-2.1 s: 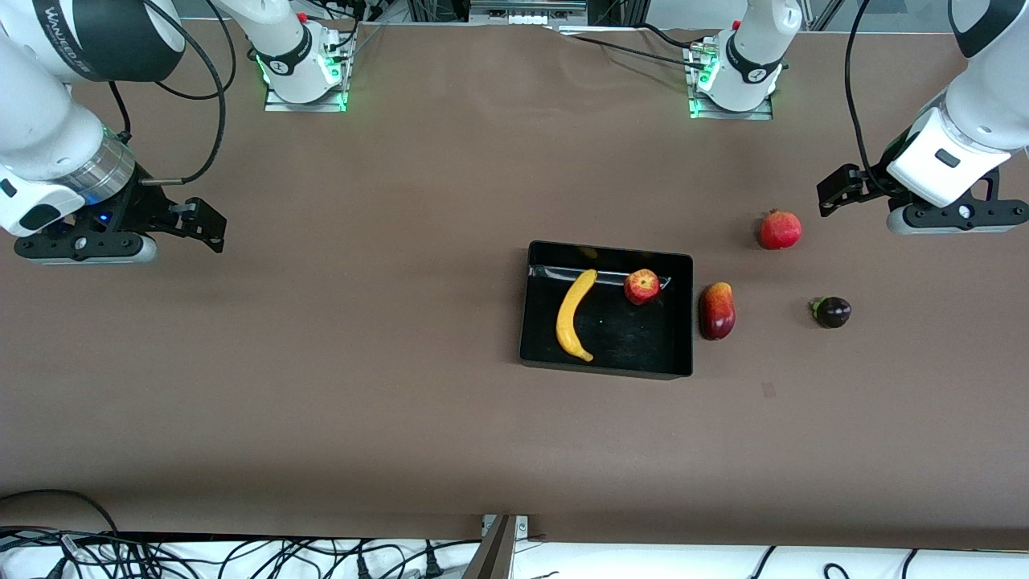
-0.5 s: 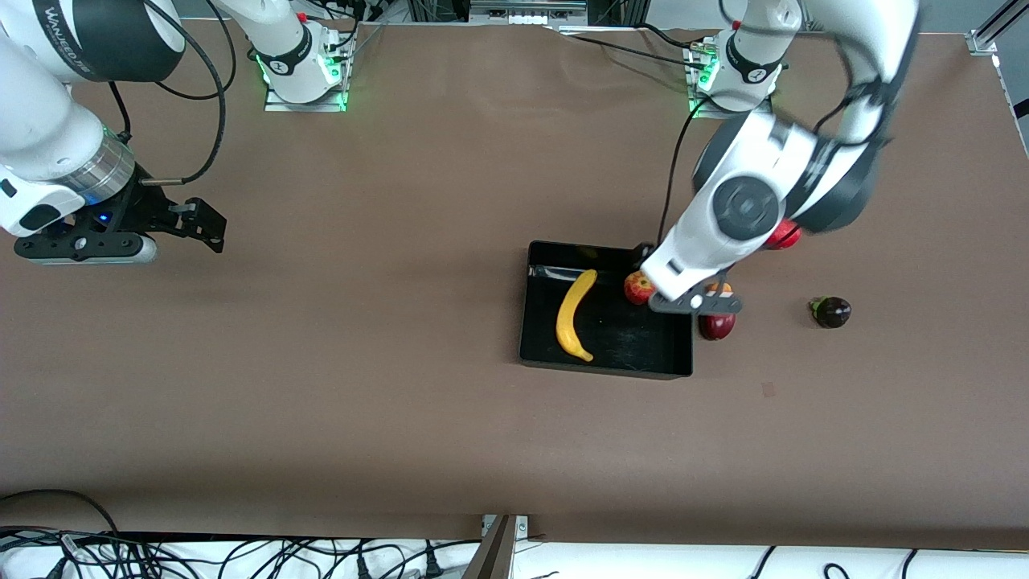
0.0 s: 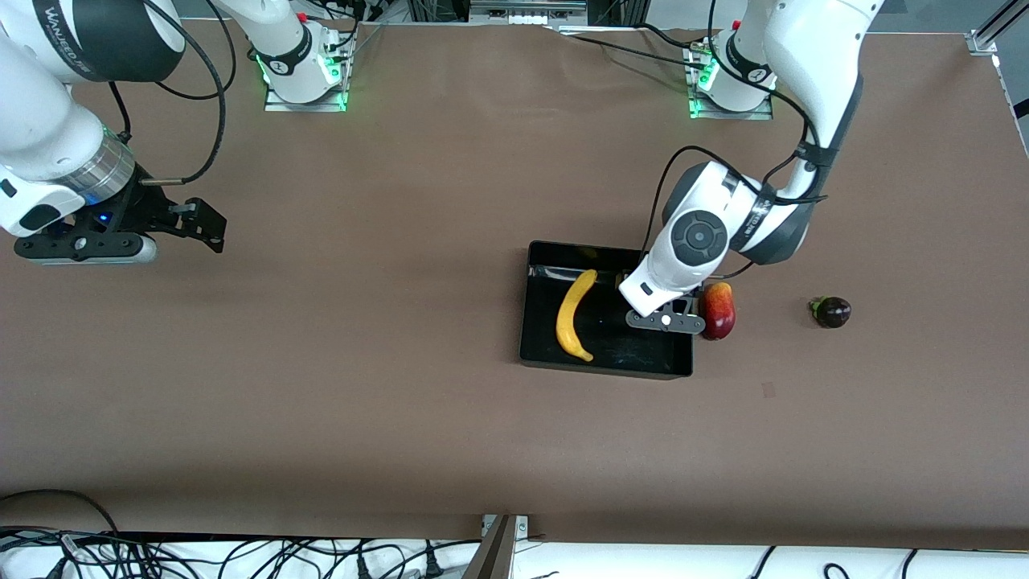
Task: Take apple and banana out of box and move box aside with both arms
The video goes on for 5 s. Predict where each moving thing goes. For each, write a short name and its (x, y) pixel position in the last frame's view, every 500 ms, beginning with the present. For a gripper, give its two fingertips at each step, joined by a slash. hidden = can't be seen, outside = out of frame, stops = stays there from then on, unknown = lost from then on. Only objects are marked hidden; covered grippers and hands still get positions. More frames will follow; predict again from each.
yellow banana: (574, 315) (574, 315) (574, 315) (574, 315) (574, 315) (574, 315) (574, 315) (574, 315) (574, 315) (578, 315) (601, 321)
robot's left gripper: (630, 290)/(674, 294) (616, 284)/(657, 289) (622, 290)/(652, 293) (688, 267)/(724, 271) (724, 253)/(754, 260) (722, 249)/(752, 257) (706, 263)/(750, 276) (628, 283)/(676, 294) (562, 298)/(604, 305) (557, 298)/(597, 305) (575, 310)/(590, 312)

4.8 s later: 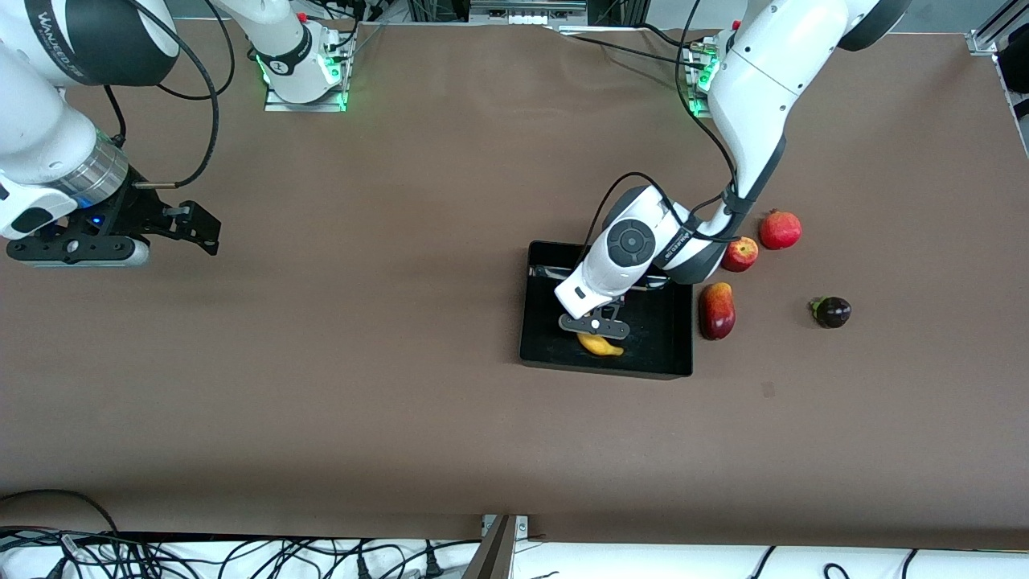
yellow banana: (592, 315) (637, 334) (730, 352) (775, 358) stops
black box: (606, 309) (606, 309) (606, 312) (606, 312) (606, 312) (606, 312) (606, 312) (603, 312) (548, 323) (488, 336) (431, 341)
robot's left gripper: (569, 304)/(590, 308) (608, 323)/(624, 324) (709, 340)/(726, 345) (761, 342)/(777, 349) (761, 344)/(799, 360) (788, 312)/(841, 331) (822, 279)/(884, 292) (850, 252)/(914, 257) (854, 232)/(917, 236) stops
robot's right gripper: (150, 250)/(213, 249) (151, 250)/(213, 249) (154, 249)/(216, 249) (212, 249)/(274, 241) (294, 257)/(350, 249) (412, 260)/(461, 266) (489, 262)/(531, 272) (507, 271)/(531, 276) (514, 281)/(516, 282) (444, 301)/(446, 301) (316, 311)/(319, 311)

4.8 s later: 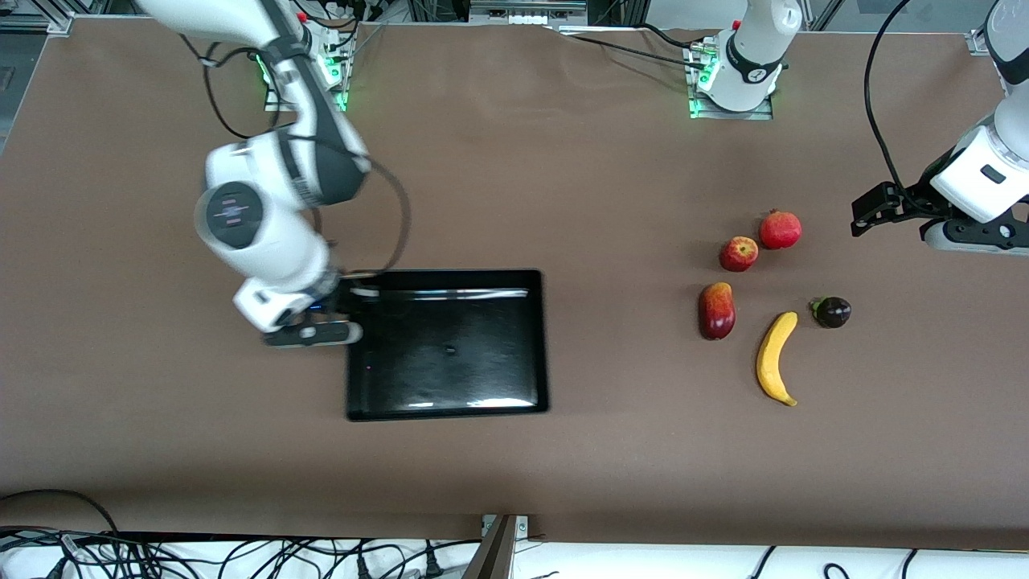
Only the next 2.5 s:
black box: (447, 344) (396, 334) (345, 325) (314, 318) stops
robot's right gripper: (351, 312)/(354, 312) (267, 310)/(269, 309) (247, 292)/(249, 292) (232, 294)/(256, 292) (158, 273)/(210, 262) (113, 246)/(175, 232)

